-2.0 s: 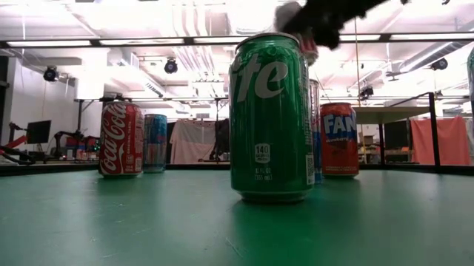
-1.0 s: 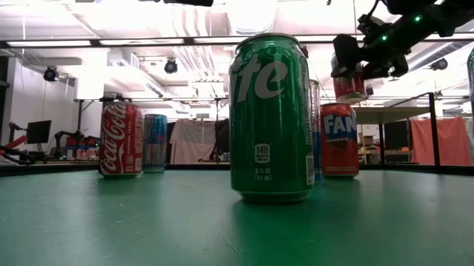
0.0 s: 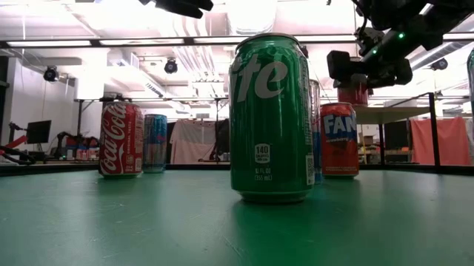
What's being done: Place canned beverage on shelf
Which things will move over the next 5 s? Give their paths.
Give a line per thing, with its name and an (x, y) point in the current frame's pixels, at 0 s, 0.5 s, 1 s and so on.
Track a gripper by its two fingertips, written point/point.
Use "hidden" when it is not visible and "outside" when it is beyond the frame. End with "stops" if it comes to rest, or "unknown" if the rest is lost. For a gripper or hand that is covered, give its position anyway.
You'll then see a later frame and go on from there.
robot's left gripper: (200, 15)/(209, 9) (198, 17)/(207, 12) (199, 17)/(208, 12) (197, 22)/(205, 18) stops
robot's right gripper: (334, 86)/(359, 88) (333, 63)/(357, 67) (304, 18)/(319, 33) (317, 45)/(325, 50) (353, 51)/(353, 51) (361, 58)/(361, 58) (364, 59)/(364, 58) (358, 61)/(358, 61) (361, 60)/(361, 60) (343, 55)/(343, 55) (345, 65)/(345, 65)

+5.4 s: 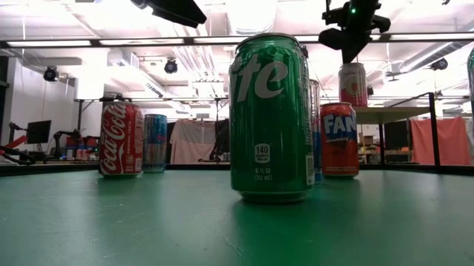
robot's right gripper: (346, 65)/(346, 65) (340, 58)/(340, 58) (370, 61)/(370, 61) (363, 64)/(364, 64) (357, 68)/(357, 67) (351, 59)/(351, 59) (333, 68)/(333, 68) (337, 70)/(337, 70) (345, 63)/(345, 63) stops

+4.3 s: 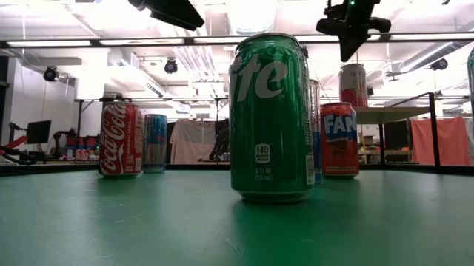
robot's left gripper: (194, 27)/(200, 25) (194, 27)/(200, 25) (194, 27)/(200, 25) (195, 27)/(200, 25) (195, 27)/(200, 25) (196, 26)/(202, 22) (204, 15)/outside outside (221, 3)/outside (221, 8)/outside (220, 4)/outside
robot's right gripper: (344, 62)/(344, 62) (345, 60)/(345, 60) (345, 64)/(345, 64) (343, 67)/(343, 67) (343, 65)/(343, 65) (336, 47)/(336, 47) (328, 29)/(328, 29) (322, 49)/(322, 49) (341, 50)/(341, 50) (358, 65)/(358, 65) (349, 71)/(349, 71)

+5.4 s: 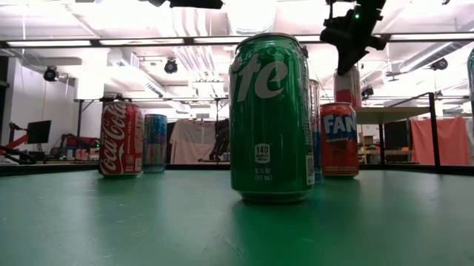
robot's left gripper: (219, 4)/outside (220, 3)/outside (219, 6)/outside (213, 18)/(221, 14) (210, 18)/(213, 15) (194, 14)/(194, 7) outside outside stops
robot's right gripper: (340, 74)/(340, 74) (360, 65)/(360, 65) (346, 75)/(346, 75) (342, 72)/(342, 72) (344, 54)/(344, 54) (356, 55)/(356, 55) (357, 57)/(358, 57) (362, 63)/(362, 63) (359, 64)/(359, 64) (353, 64)/(353, 64) (355, 69)/(355, 69)

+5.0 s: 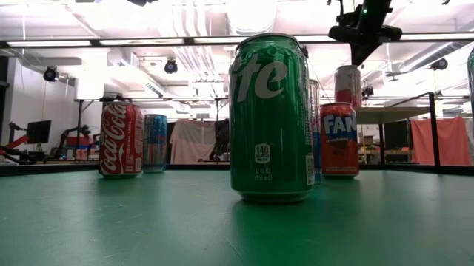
robot's right gripper: (355, 69)/(355, 69) (353, 69)/(353, 69) (353, 57)/(353, 57) (353, 68)/(354, 68) (352, 68)/(352, 68) (365, 69)/(365, 69) (361, 75)/(362, 75) (343, 62)/(344, 62) (338, 73)/(338, 73) (340, 74)/(340, 74) (340, 58)/(340, 58)

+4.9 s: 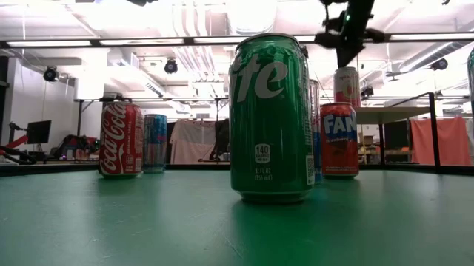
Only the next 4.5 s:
robot's left gripper: outside outside (199, 46)/(198, 18) (209, 50)/(202, 27) (169, 42)/(159, 22) (127, 46)/(116, 43) (134, 72)/(120, 68) (136, 96)/(128, 95) (127, 107)/(118, 109) (134, 114)/(128, 118)
robot's right gripper: (341, 67)/(341, 67) (336, 24)/(337, 24) (333, 8)/(333, 8) (336, 19)/(336, 19) (337, 12)/(337, 12) (334, 13)/(334, 14) (326, 7)/(326, 7) (321, 5)/(321, 5) (316, 2)/(316, 3) (313, 10)/(313, 10)

